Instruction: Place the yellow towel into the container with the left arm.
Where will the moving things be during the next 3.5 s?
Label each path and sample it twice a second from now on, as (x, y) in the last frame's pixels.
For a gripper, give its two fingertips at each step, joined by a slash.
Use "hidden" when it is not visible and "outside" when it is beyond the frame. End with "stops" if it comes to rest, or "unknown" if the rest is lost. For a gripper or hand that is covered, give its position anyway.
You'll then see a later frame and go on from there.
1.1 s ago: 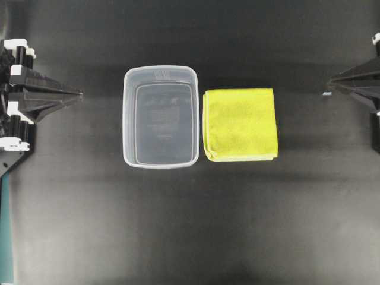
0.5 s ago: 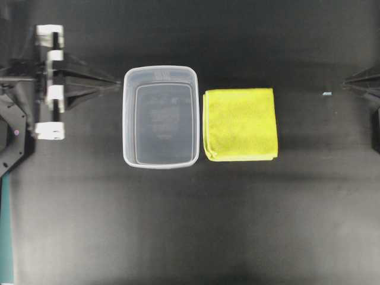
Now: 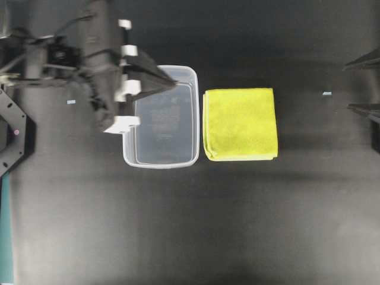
yellow towel: (240, 125) (240, 125) (240, 125) (244, 125) (251, 125) (205, 114) (172, 111) (166, 114)
robot's left gripper: (174, 79)/(174, 84) (228, 63)/(229, 109) (252, 88)/(251, 128) (249, 106)/(248, 140) (256, 128)/(255, 134) (229, 104)/(229, 111) (170, 99)/(169, 106) (169, 105)/(168, 112)
robot's right gripper: (356, 108)/(352, 58) (363, 102)/(361, 53) (366, 100)/(364, 52) (372, 99)/(370, 50) (374, 99)/(372, 50) (378, 98)/(376, 48) stops

